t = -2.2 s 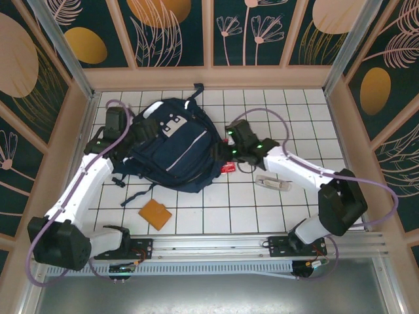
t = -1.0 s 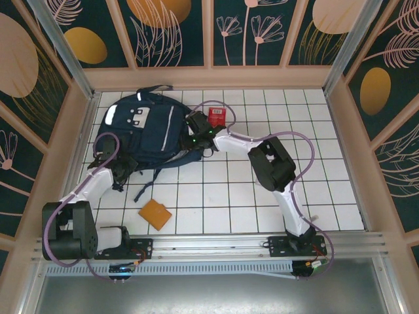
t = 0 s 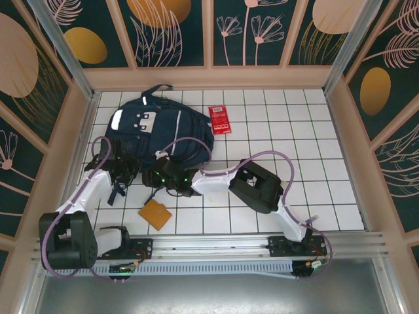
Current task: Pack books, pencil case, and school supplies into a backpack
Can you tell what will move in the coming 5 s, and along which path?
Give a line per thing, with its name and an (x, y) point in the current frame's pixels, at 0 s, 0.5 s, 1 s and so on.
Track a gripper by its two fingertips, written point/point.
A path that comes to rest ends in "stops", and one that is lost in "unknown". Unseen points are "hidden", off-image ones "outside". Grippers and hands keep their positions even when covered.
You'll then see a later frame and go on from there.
navy blue backpack: (158, 134) (158, 135) (159, 136) (167, 140) (157, 144) (155, 145) (164, 145) (174, 145) (174, 145) (174, 144) (176, 141)
flat red box with barcode: (220, 119) (220, 119) (220, 119) (220, 119) (220, 119) (220, 119) (236, 123) (253, 128) stops
left gripper: (139, 165)/(138, 167) (138, 164)/(137, 167) (137, 164)/(136, 166) (136, 135)/(136, 143) (139, 169)/(138, 172) (140, 174)/(138, 178) (137, 162)/(136, 167) (134, 150)/(133, 156) (140, 169)/(139, 173) (136, 166)/(134, 169) (142, 165)/(140, 167)
right gripper: (143, 177)/(144, 181) (159, 178)/(160, 182) (175, 179)/(176, 183) (180, 184)/(182, 187) (153, 190)/(156, 193) (154, 192)/(156, 195) (149, 189)/(152, 193) (144, 187)/(147, 190) (141, 184)/(144, 188) (179, 186)/(181, 190) (212, 159)/(214, 163)

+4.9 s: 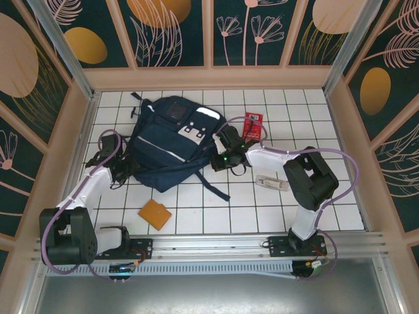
navy blue backpack: (175, 141) (177, 141) (178, 141) (178, 141) (180, 141) (181, 144) stops
left gripper: (139, 166)/(137, 169) (159, 155)/(158, 158) (191, 155)/(188, 159) (200, 159)/(197, 162) (200, 153)/(198, 155) (203, 145)/(202, 147) (204, 143)/(203, 145) (205, 139)/(204, 142) (205, 138)/(204, 140) stops
right gripper: (211, 161)/(212, 165) (222, 149)/(223, 153) (233, 148)/(234, 153) (233, 154)/(234, 159) (225, 153)/(227, 158) (217, 138)/(217, 143) (217, 135)/(216, 140) (216, 144)/(214, 151) (218, 142)/(219, 148) (215, 146)/(217, 151) (212, 150)/(214, 156)

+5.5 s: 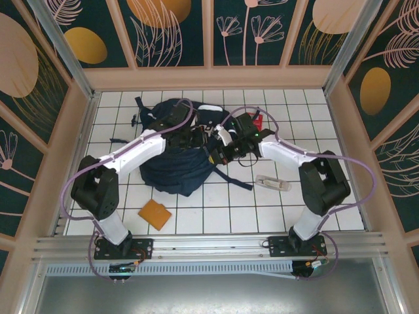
navy blue backpack: (185, 145) (188, 141) (189, 141) (188, 143) (187, 144) (184, 148) (177, 156) (177, 155) (177, 154) (177, 152) (186, 146)
left gripper: (208, 135)/(206, 138) (212, 133)/(211, 135) (213, 132)/(212, 135) (213, 131)/(212, 134) (213, 130)/(212, 133) (209, 129)/(208, 133) (198, 128)/(197, 135) (185, 151)/(184, 157) (172, 173)/(170, 179) (170, 178)/(169, 183) (181, 165)/(180, 169)
right gripper: (209, 154)/(211, 161) (192, 177)/(195, 182) (211, 162)/(213, 166) (208, 165)/(210, 169) (197, 174)/(200, 179) (192, 181)/(194, 186) (194, 185)/(196, 189) (188, 185)/(190, 189) (183, 185)/(185, 189) (183, 181)/(185, 184) (188, 162)/(190, 164)

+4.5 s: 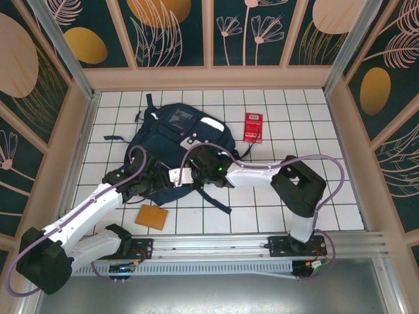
navy blue backpack: (177, 152) (186, 146) (188, 145) (188, 145) (191, 146) (195, 147) (198, 148) (197, 149) (195, 152) (194, 155) (193, 156)
left gripper: (170, 178)/(169, 183) (181, 165)/(180, 169) (182, 166)/(181, 170) (182, 172)/(181, 176) (174, 172)/(173, 176) (172, 171)/(171, 174) (171, 169)/(170, 172) (161, 161)/(161, 164) (155, 151)/(155, 154) (153, 142)/(153, 146) (153, 133)/(153, 139)
right gripper: (183, 181)/(185, 184) (188, 162)/(190, 164) (189, 156)/(191, 158) (189, 154)/(191, 156) (194, 153)/(196, 156) (192, 166)/(194, 169) (190, 152)/(187, 173) (190, 164)/(192, 169) (195, 168)/(197, 171) (201, 168)/(203, 170) (201, 166)/(203, 168)

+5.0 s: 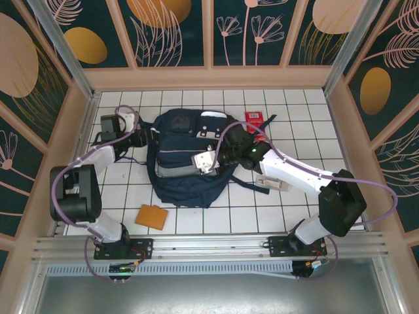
navy blue backpack: (193, 156) (194, 157) (194, 157) (193, 157) (193, 156) (191, 155) (183, 152) (174, 145) stops
flat red box with barcode: (256, 126) (256, 126) (256, 126) (256, 126) (256, 126) (256, 126) (256, 126) (256, 126) (256, 126) (257, 131) (258, 156)
left gripper: (153, 133)/(153, 139) (157, 141)/(172, 166) (170, 141)/(178, 173) (174, 142)/(179, 163) (177, 143)/(180, 154) (179, 143)/(181, 147) (176, 144)/(177, 147) (178, 146)/(179, 151) (187, 144)/(189, 152) (208, 135)/(207, 141) (254, 139)/(253, 145)
right gripper: (201, 166)/(203, 168) (196, 154)/(198, 157) (196, 156)/(198, 158) (205, 145)/(206, 149) (214, 135)/(214, 140) (232, 126)/(229, 132) (221, 139)/(221, 145) (222, 120)/(228, 128) (258, 118)/(260, 125) (258, 125)/(259, 131) (266, 149)/(266, 156)

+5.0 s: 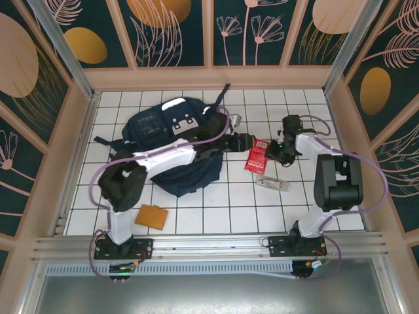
navy blue backpack: (174, 145) (174, 145) (174, 145) (174, 145) (171, 143) (166, 141) (166, 141) (167, 141) (169, 140) (177, 141) (188, 143)
flat red box with barcode: (258, 156) (259, 156) (261, 152) (271, 138) (275, 134) (275, 134) (273, 133) (271, 133) (263, 135) (237, 138) hidden
left gripper: (254, 139)/(253, 145) (259, 158)/(258, 162) (257, 157)/(256, 161) (245, 148)/(242, 153) (223, 151)/(219, 155) (207, 156)/(204, 158) (203, 156)/(200, 159) (203, 158)/(200, 161) (203, 148)/(200, 151) (204, 126)/(202, 129) (208, 111)/(207, 114)
right gripper: (266, 149)/(266, 156) (267, 150)/(272, 159) (263, 152)/(262, 156) (270, 141)/(270, 145) (274, 139)/(274, 142) (275, 138)/(275, 141) (272, 138)/(272, 141) (271, 138)/(271, 141) (264, 139)/(264, 143) (238, 141)/(238, 144) (202, 142)/(202, 146)

